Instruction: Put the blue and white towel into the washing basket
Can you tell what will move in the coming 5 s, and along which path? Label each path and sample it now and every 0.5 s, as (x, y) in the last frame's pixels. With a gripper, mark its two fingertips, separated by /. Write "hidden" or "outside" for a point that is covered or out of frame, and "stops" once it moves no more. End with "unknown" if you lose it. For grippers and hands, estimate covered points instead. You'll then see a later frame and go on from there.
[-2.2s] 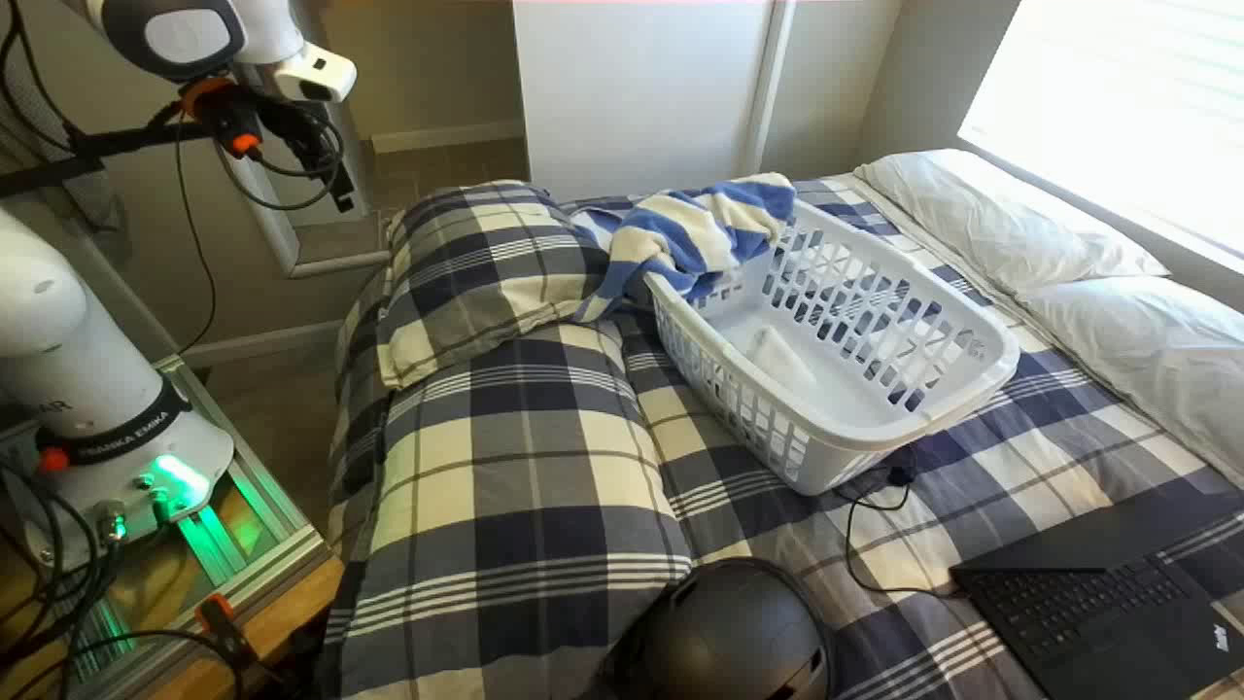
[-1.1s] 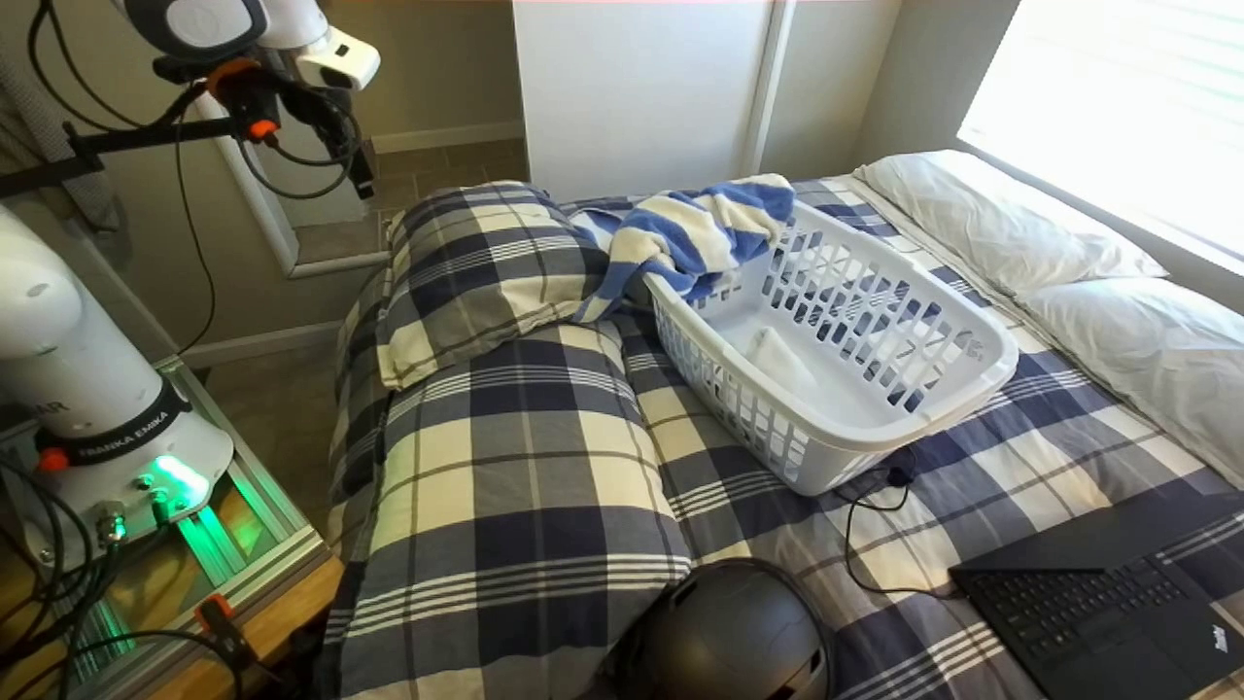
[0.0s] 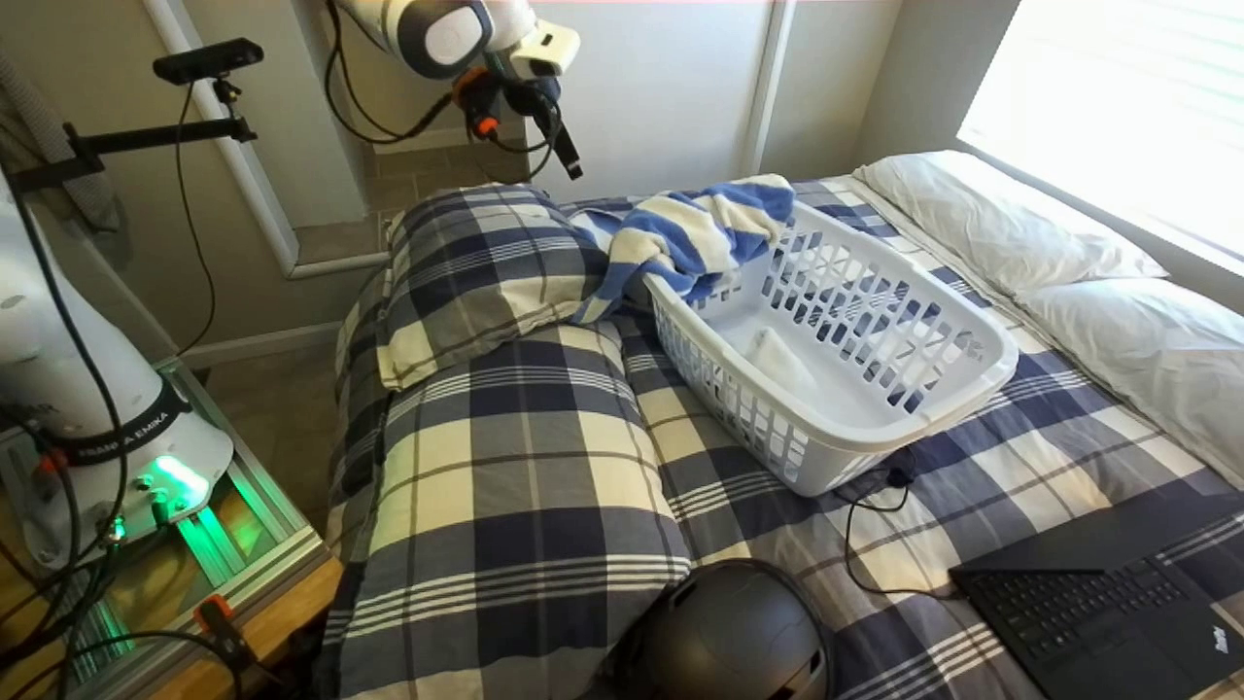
blue and white striped towel: (682, 237) (682, 237) (682, 237) (682, 237) (682, 237) (683, 235) (685, 233) (688, 226) (696, 186) (725, 157) (751, 166)
gripper: (576, 174)/(559, 146) (629, 220)/(613, 199) (638, 225)/(621, 207) (638, 227)/(618, 211) (648, 225)/(622, 216) (652, 226)/(634, 224) (651, 213)/(646, 212) (656, 181)/(652, 180) (692, 73)/(689, 69) (764, 16)/(763, 9) (859, 81)/(860, 70)

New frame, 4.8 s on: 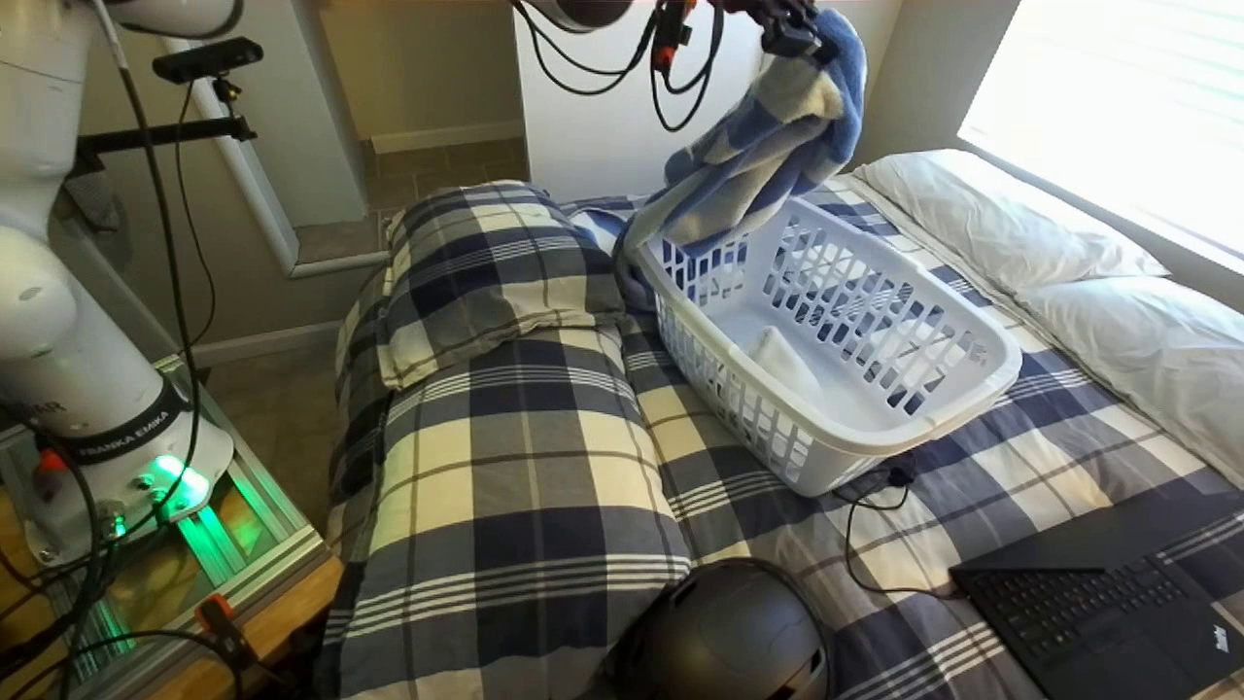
blue and white striped towel: (750, 159) (753, 177) (756, 194) (757, 213) (734, 251) (717, 266) stops
gripper: (831, 52)/(832, 42) (859, 71)/(860, 61) (853, 83)/(855, 73) (838, 140)/(840, 131) (829, 198)/(834, 179) (789, 154)/(782, 136) (717, 126)/(698, 114) (690, 125)/(668, 113) (669, 134)/(647, 122) (594, 195)/(589, 184) (604, 234)/(609, 220)

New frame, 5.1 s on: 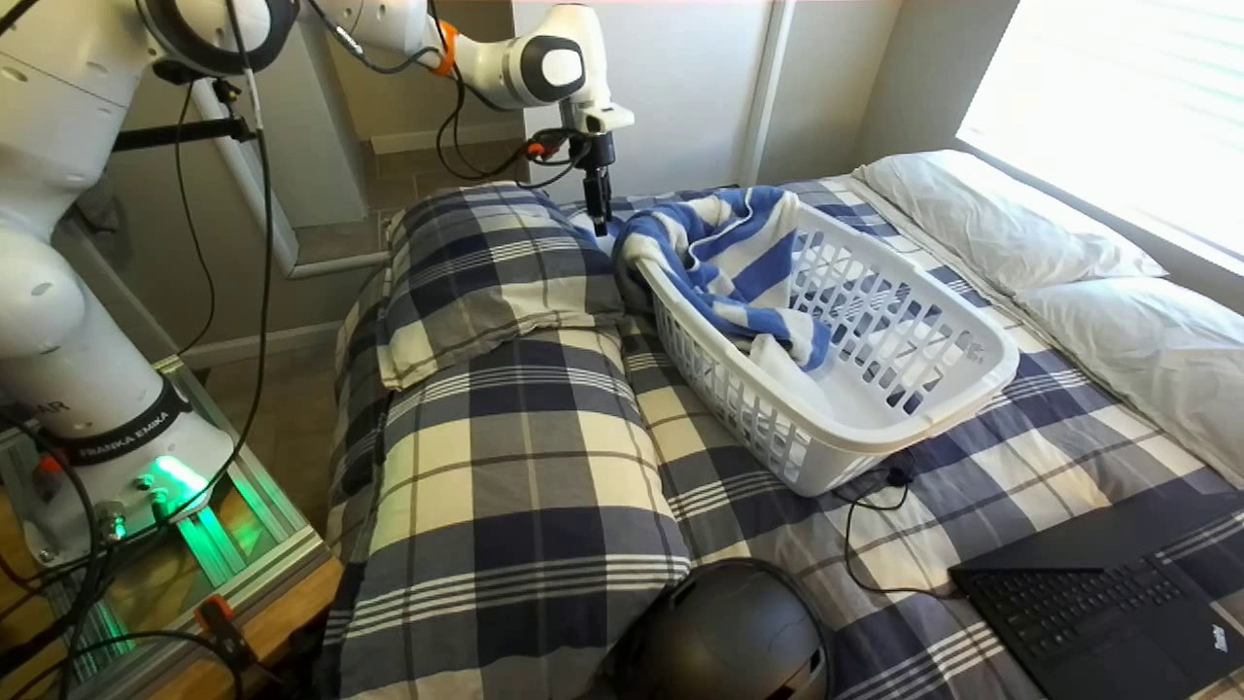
blue and white striped towel: (717, 266) (717, 266) (717, 266) (717, 266) (717, 266) (717, 266) (717, 265) (718, 249) (719, 231) (720, 214) (732, 217)
gripper: (603, 233)/(609, 220) (603, 232)/(609, 219) (594, 234)/(604, 218) (601, 243)/(612, 223) (616, 250)/(624, 228) (631, 256)/(637, 243) (633, 240)/(635, 237) (640, 168)/(641, 165) (681, 96)/(683, 92) (755, 71)/(759, 65) (806, 87)/(812, 80)

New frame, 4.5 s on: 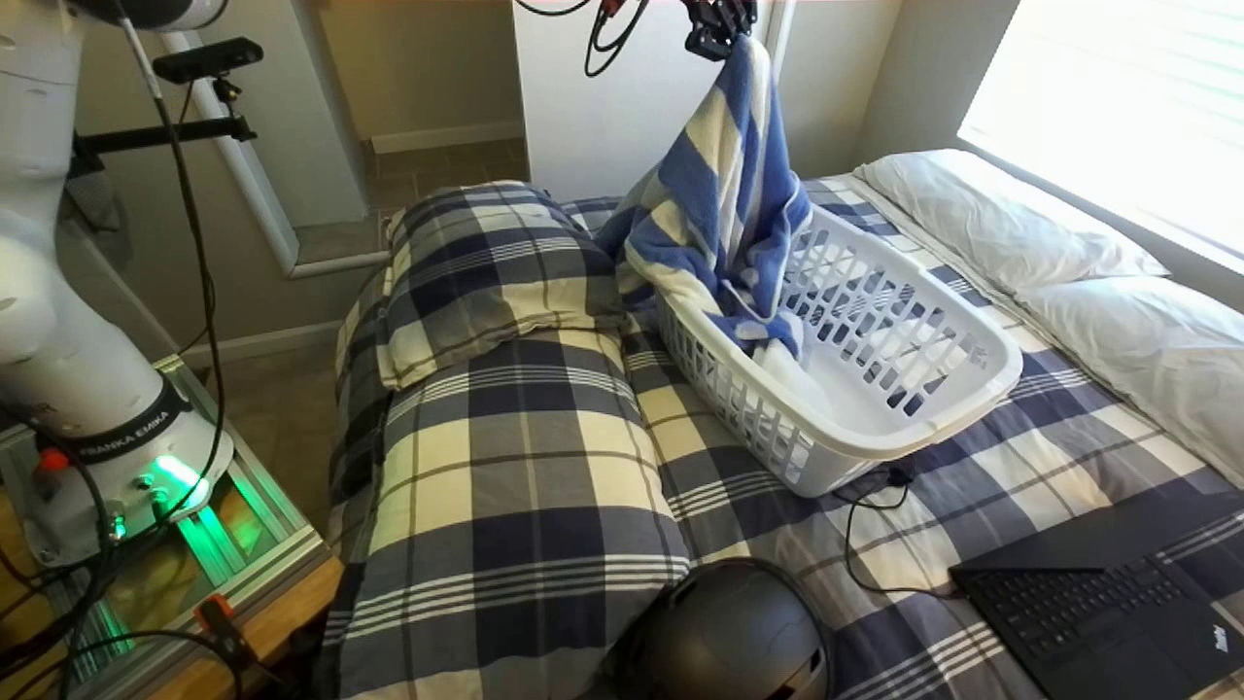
blue and white striped towel: (719, 214) (731, 217) (743, 219) (741, 239) (746, 258) (735, 271) (723, 282) stops
gripper: (750, 71)/(754, 65) (806, 87)/(812, 80) (804, 88)/(810, 81) (807, 140)/(814, 134) (813, 204)/(820, 199) (798, 240)/(813, 231) (753, 201)/(793, 177) (697, 159)/(732, 133) (674, 160)/(704, 138) (653, 165)/(675, 145) (603, 201)/(617, 186)

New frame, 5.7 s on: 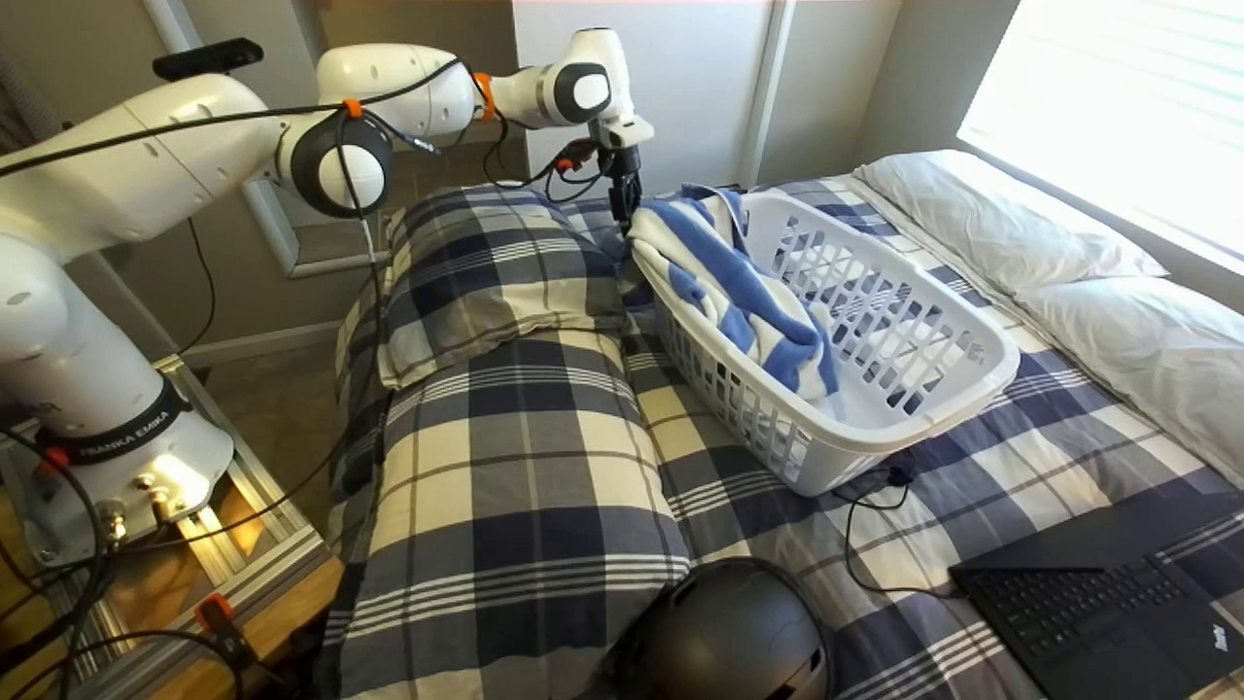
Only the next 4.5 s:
blue and white striped towel: (723, 282) (723, 282) (723, 282) (733, 280) (744, 277) (755, 275) (766, 303) (764, 329) stops
gripper: (630, 235)/(639, 219) (629, 231)/(631, 217) (627, 230)/(628, 225) (638, 187)/(638, 186) (696, 113)/(698, 111) (772, 146)/(776, 143) (779, 204)/(794, 196) (722, 158)/(749, 137) (646, 133)/(662, 113) (619, 137)/(622, 119)

